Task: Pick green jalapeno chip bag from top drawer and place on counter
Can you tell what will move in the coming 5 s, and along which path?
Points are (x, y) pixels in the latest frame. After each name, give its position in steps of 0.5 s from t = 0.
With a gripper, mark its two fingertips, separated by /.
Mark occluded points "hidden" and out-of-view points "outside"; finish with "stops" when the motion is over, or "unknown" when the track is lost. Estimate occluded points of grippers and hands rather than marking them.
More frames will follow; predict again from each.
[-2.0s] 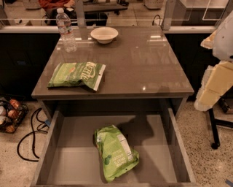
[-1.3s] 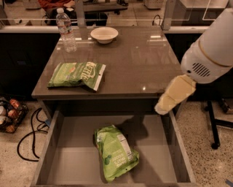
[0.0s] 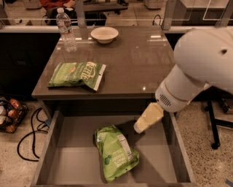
green chip bag: (115, 153) (115, 153) (115, 153) (115, 153) (115, 153) (115, 153) (114, 153) (113, 154) (112, 153) stops
robot gripper: (137, 130)/(165, 96) (133, 144)/(159, 112) (128, 148)/(153, 118) (123, 149)/(146, 120) (111, 151)/(135, 124) (101, 153)/(126, 128) (98, 159)/(123, 135) (97, 162)/(121, 141) (99, 161)/(118, 144) (100, 161)/(115, 148) (100, 161)/(114, 149)

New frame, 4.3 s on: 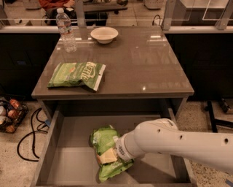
green chip bag: (111, 153) (110, 154) (113, 149) (119, 141) (129, 131) (141, 115) (148, 94) (142, 73) (135, 56) (139, 47) (142, 45)
robot gripper: (100, 161)/(116, 147) (100, 161)/(114, 149) (102, 156)/(117, 144) (108, 148)/(123, 136) (118, 139)/(133, 126) (129, 122)/(145, 110) (135, 101)/(151, 89) (130, 80)/(145, 69) (124, 62)/(138, 52) (128, 53)/(142, 44) (131, 50)/(145, 41)

